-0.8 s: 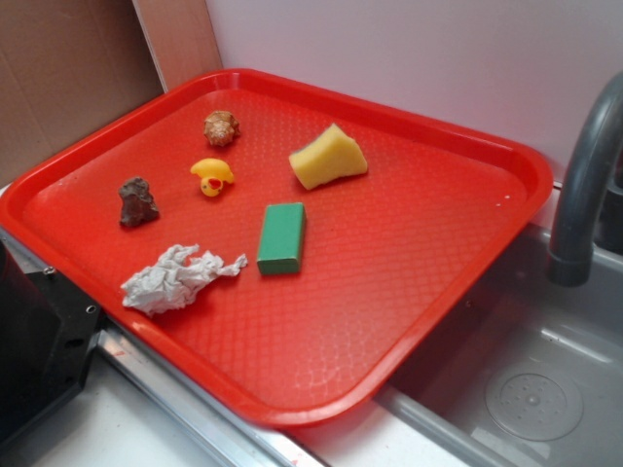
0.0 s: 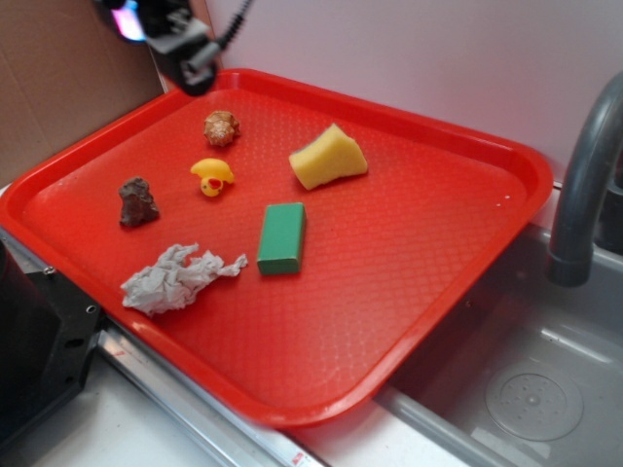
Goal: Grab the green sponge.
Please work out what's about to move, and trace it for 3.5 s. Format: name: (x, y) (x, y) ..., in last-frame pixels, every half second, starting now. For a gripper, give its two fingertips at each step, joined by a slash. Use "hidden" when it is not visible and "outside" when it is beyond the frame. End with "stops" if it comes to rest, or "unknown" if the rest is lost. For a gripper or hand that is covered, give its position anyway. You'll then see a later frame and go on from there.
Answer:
yellow sponge with green backing: (329, 158) (329, 158) (329, 158) (348, 156) (354, 158) (325, 156) (232, 118) (136, 75)
robot's right gripper: (137, 43)/(187, 81) (252, 70)/(290, 104) (303, 130)/(337, 161) (326, 170)/(358, 205) (347, 176)/(369, 201) (311, 188)/(328, 207) (228, 133)/(246, 149) (107, 93)/(136, 105)

